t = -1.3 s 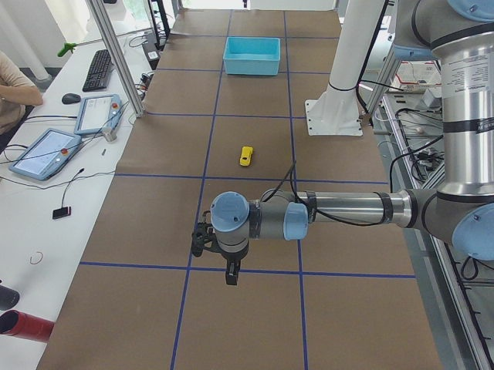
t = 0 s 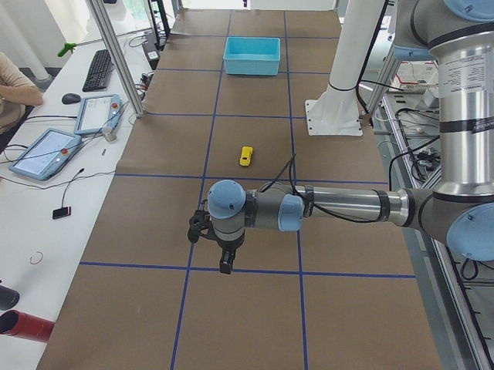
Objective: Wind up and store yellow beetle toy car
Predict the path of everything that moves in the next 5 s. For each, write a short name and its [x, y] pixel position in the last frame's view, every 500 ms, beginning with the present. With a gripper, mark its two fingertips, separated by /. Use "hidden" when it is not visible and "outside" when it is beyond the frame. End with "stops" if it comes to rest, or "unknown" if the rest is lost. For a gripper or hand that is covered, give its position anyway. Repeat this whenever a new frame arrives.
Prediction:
robot's left gripper: [229, 266]/[236, 239] [222, 213]/[236, 193] [226, 166]/[244, 154] [240, 139]/[259, 133] [237, 134]/[257, 136] [233, 138]/[252, 142] [234, 138]/[253, 140] [241, 141]/[259, 145] [243, 147]/[260, 151] [241, 148]/[258, 152] [236, 149]/[254, 153]

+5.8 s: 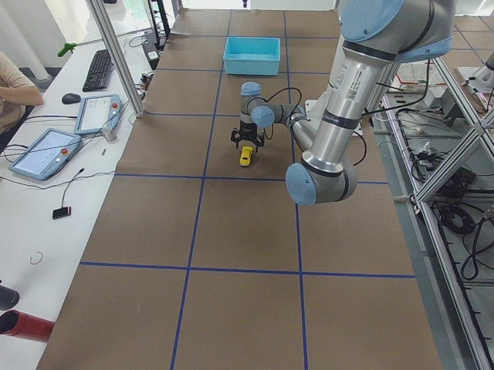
yellow beetle toy car: [246, 156] [246, 156] [245, 156] [245, 155] [246, 152] [247, 152] [249, 155] [251, 159] [253, 162] [252, 165] [251, 168]
robot's left gripper: [238, 149]/[256, 152] [238, 149]/[256, 153] [240, 149]/[254, 153] [241, 149]/[251, 151] [239, 146]/[249, 148] [242, 144]/[253, 145] [241, 145]/[251, 147] [247, 153]/[257, 155] [249, 156]/[259, 158] [248, 158]/[258, 160] [247, 162]/[257, 164]

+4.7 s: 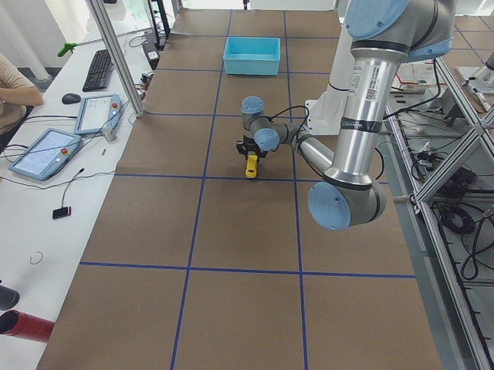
yellow beetle toy car: [252, 166] [251, 169] [251, 171] [252, 174] [252, 176] [252, 179] [252, 182] [253, 185] [253, 187] [253, 190] [253, 192]
robot's left gripper: [248, 159]/[258, 161] [247, 163]/[257, 165] [247, 164]/[257, 166] [247, 167]/[258, 169] [247, 170]/[258, 172] [248, 173]/[258, 175] [248, 176]/[259, 178] [249, 178]/[260, 180] [249, 181]/[260, 183] [249, 183]/[259, 185] [249, 186]/[260, 187]

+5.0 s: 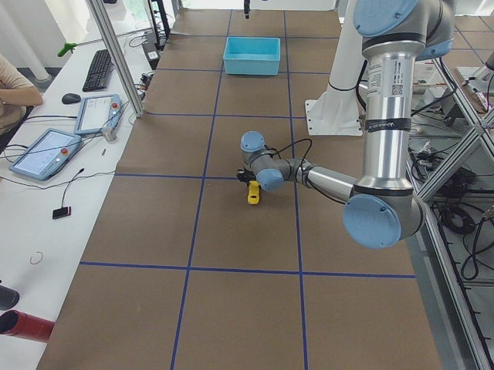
yellow beetle toy car: [253, 192] [254, 190] [255, 183] [262, 137] [268, 100] [269, 92] [270, 84] stops
robot's left gripper: [249, 185]/[260, 187] [249, 188]/[260, 190] [241, 188]/[260, 192] [228, 197]/[249, 198] [218, 214]/[239, 204] [222, 245]/[234, 224] [225, 266]/[230, 241] [228, 274]/[229, 246] [236, 278]/[234, 249] stops
robot's right gripper: [246, 20]/[247, 13] [246, 20]/[247, 13] [246, 20]/[247, 13] [246, 20]/[247, 13] [246, 20]/[247, 13] [234, 19]/[234, 12] [227, 28]/[221, 22] [242, 46]/[231, 41] [261, 62]/[246, 59] [273, 69]/[257, 68] [277, 75]/[262, 74]

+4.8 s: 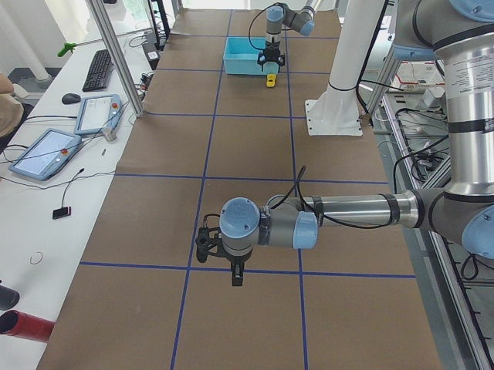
yellow beetle toy car: [271, 80] [271, 80] [271, 80] [271, 80] [271, 79] [270, 79] [261, 69] [251, 59] [246, 50] [247, 43] [249, 46]
robot's right gripper: [276, 74]/[261, 73] [279, 76]/[264, 75] [279, 77]/[264, 77] [278, 79]/[264, 78] [279, 80]/[264, 79] [273, 80]/[266, 80] [266, 73]/[258, 72] [255, 62]/[247, 61] [244, 47]/[236, 46] [248, 39]/[240, 39] [252, 48]/[245, 48]

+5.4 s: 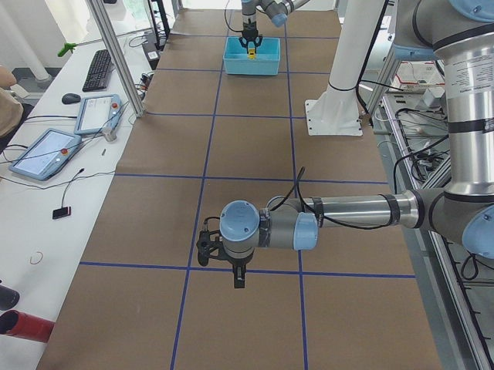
robot's right gripper: [254, 54]/[247, 55] [256, 58]/[249, 58] [260, 56]/[246, 57] [257, 45]/[242, 44] [243, 31]/[231, 26] [233, 12]/[229, 5] [240, 8]/[241, 1] [247, 11]/[248, 4] stops

